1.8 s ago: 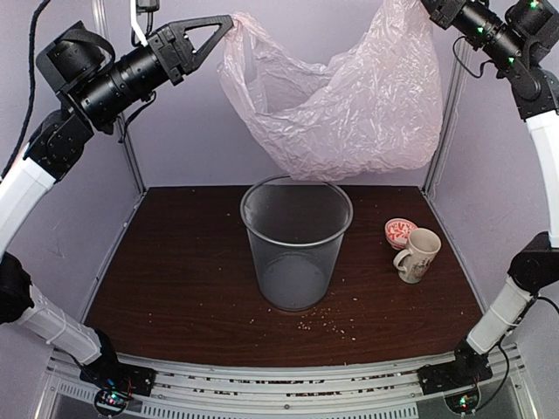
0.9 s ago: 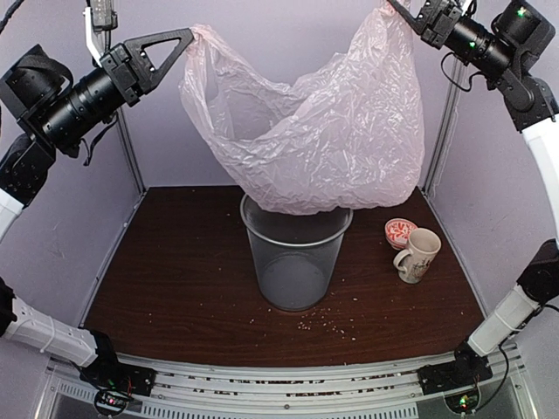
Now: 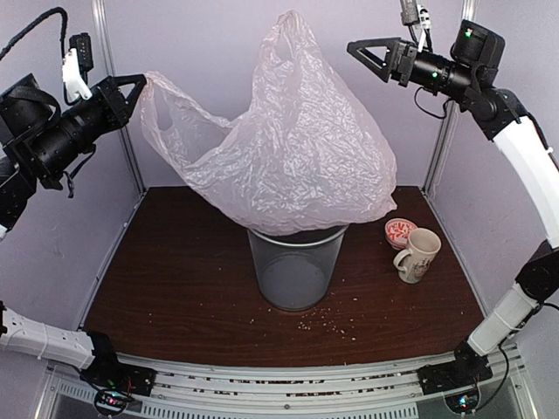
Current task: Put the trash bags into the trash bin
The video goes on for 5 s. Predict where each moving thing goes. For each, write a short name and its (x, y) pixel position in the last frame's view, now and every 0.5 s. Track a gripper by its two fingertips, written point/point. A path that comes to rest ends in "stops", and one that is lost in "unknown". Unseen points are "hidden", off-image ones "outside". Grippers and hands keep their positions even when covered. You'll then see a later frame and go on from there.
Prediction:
pink plastic trash bag: (284, 150) (284, 154) (282, 158) (247, 171) (238, 181) (260, 166) (260, 165) (254, 178) (271, 178) (278, 185) (282, 196)
robot's left gripper: (144, 79)/(144, 79) (142, 93)/(143, 93) (141, 94)/(142, 94) (146, 95)/(146, 95) (165, 97)/(165, 97) (181, 62)/(182, 62) (183, 63)/(183, 63) (198, 78)/(199, 78) (247, 88)/(248, 88) (260, 81)/(260, 81) (265, 109)/(265, 109)
robot's right gripper: (350, 48)/(358, 45) (394, 139)/(403, 127) (395, 193)/(398, 175) (349, 199)/(348, 186) (319, 192)/(324, 182) (355, 203)/(360, 182) (355, 197)/(355, 177) (320, 226)/(321, 210) (349, 200)/(351, 176) (316, 223)/(319, 209) (336, 212)/(339, 193)

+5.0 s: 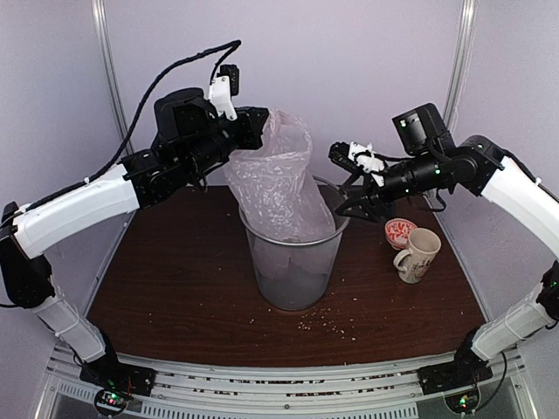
pink plastic trash bag: (282, 197) (284, 208) (285, 212) (285, 212) (285, 212) (290, 213) (288, 218) (290, 219) (289, 215) (292, 218) (293, 218)
robot's left gripper: (266, 112)/(266, 112) (272, 136)/(272, 136) (280, 149)/(281, 149) (273, 151)/(273, 151) (270, 150)/(271, 150) (237, 148)/(237, 148) (200, 171)/(200, 171) (187, 191)/(197, 191) (201, 138)/(223, 146) (273, 172)/(291, 203) (272, 171)/(283, 197)
robot's right gripper: (337, 211)/(341, 191) (328, 142)/(342, 125) (307, 143)/(324, 127) (297, 152)/(313, 135) (298, 146)/(308, 136) (328, 142)/(328, 142) (349, 172)/(349, 172) (362, 172)/(366, 169) (367, 153)/(370, 143) (327, 189)/(327, 171) (323, 194)/(320, 177)

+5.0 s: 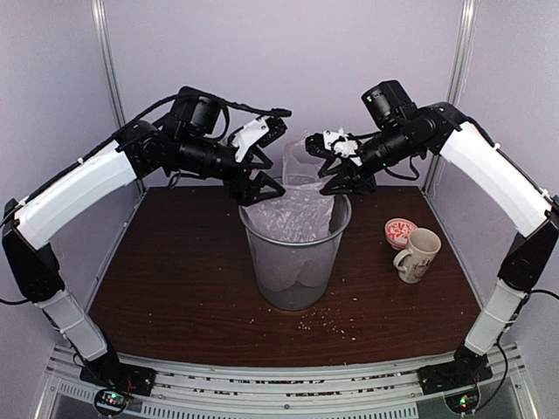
pink plastic trash bag: (293, 218) (293, 220) (299, 226) (307, 234) (306, 242) (301, 244) stops
robot's left gripper: (272, 167)/(284, 194) (280, 194)/(283, 203) (289, 227)/(290, 228) (294, 263)/(295, 263) (279, 277)/(279, 277) (253, 266)/(267, 281) (236, 291)/(250, 318) (235, 247)/(254, 289) (279, 272)/(294, 311) (257, 242)/(281, 291) (273, 262)/(289, 295)
robot's right gripper: (322, 193)/(320, 176) (322, 194)/(321, 188) (337, 217)/(337, 217) (342, 250)/(342, 250) (335, 268)/(335, 268) (347, 279)/(347, 262) (390, 272)/(387, 251) (398, 263)/(394, 225) (379, 263)/(375, 228) (371, 264)/(368, 232) (370, 262)/(369, 233)

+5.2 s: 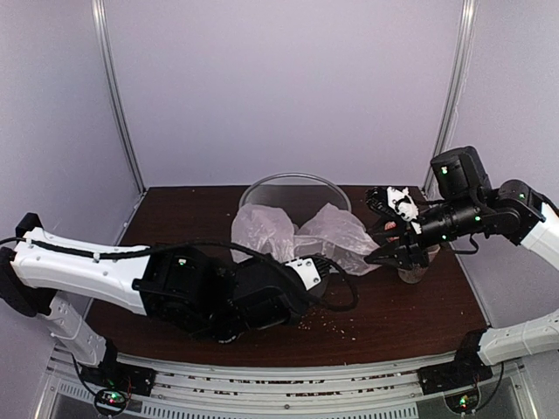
pink plastic trash bag: (302, 245) (302, 244) (302, 243) (299, 239) (296, 236) (296, 233) stops
robot's left gripper: (274, 263)/(285, 287) (255, 245)/(263, 255) (247, 253)/(247, 254) (215, 222)/(215, 222) (216, 197)/(217, 197) (228, 200)/(229, 200) (237, 207)/(238, 207) (211, 197)/(233, 205) (202, 184)/(224, 204) (240, 197)/(252, 223) (239, 192)/(243, 201)
robot's right gripper: (366, 260)/(366, 237) (357, 247)/(359, 234) (358, 233)/(358, 233) (362, 214)/(362, 214) (365, 195)/(365, 195) (355, 196)/(355, 196) (345, 209)/(346, 208) (370, 216)/(379, 201) (383, 191)/(390, 171) (352, 209)/(353, 188) (347, 194)/(347, 194)

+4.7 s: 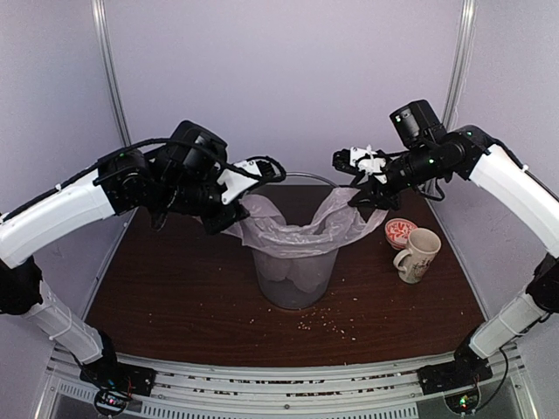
pink plastic trash bag: (295, 233) (293, 229) (293, 224) (293, 218) stops
grey mesh trash bin: (295, 240) (295, 240) (295, 238) (295, 233) (294, 228) stops
robot's left gripper: (238, 197)/(246, 215) (237, 185)/(237, 185) (237, 179)/(237, 179) (243, 189)/(243, 189) (250, 203)/(250, 203) (241, 226)/(241, 226) (210, 201)/(228, 204) (221, 238)/(237, 239) (227, 265)/(241, 266) (221, 267)/(236, 267) (219, 242)/(236, 248)
robot's right gripper: (350, 204)/(351, 189) (346, 187)/(346, 187) (342, 176)/(342, 176) (333, 181)/(333, 181) (329, 192)/(329, 192) (338, 216)/(339, 216) (367, 203)/(373, 199) (353, 233)/(360, 230) (345, 253)/(352, 250) (351, 253)/(360, 250) (359, 226)/(369, 218)

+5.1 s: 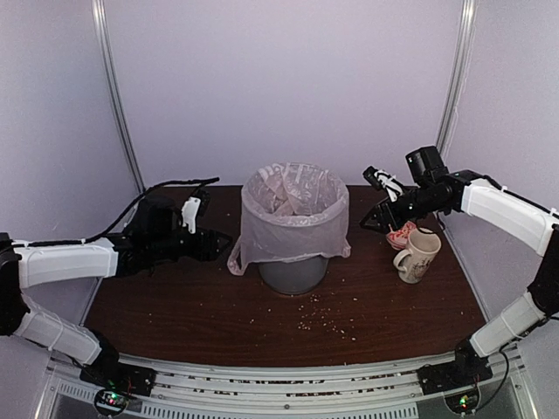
pink plastic trash bag: (293, 216) (293, 216) (299, 221) (324, 241) (330, 247) (330, 247) (329, 247) (330, 245) (324, 244) stops
grey mesh trash bin: (294, 228) (294, 228) (301, 232) (326, 250) (332, 256) (332, 256) (332, 256) (332, 256) (326, 256) stops
robot's left gripper: (213, 234)/(231, 240) (213, 191)/(230, 192) (253, 197)/(264, 202) (280, 228)/(289, 236) (241, 216)/(258, 222) (224, 154)/(244, 156) (197, 168)/(219, 175) (191, 159)/(214, 165) stops
robot's right gripper: (361, 225)/(372, 217) (369, 184)/(380, 175) (372, 178)/(382, 170) (344, 168)/(351, 157) (337, 206)/(337, 203) (329, 244)/(329, 244) (325, 270)/(325, 270) (325, 285)/(325, 285) (318, 286)/(318, 286) (316, 292)/(316, 292) (316, 298)/(316, 298)

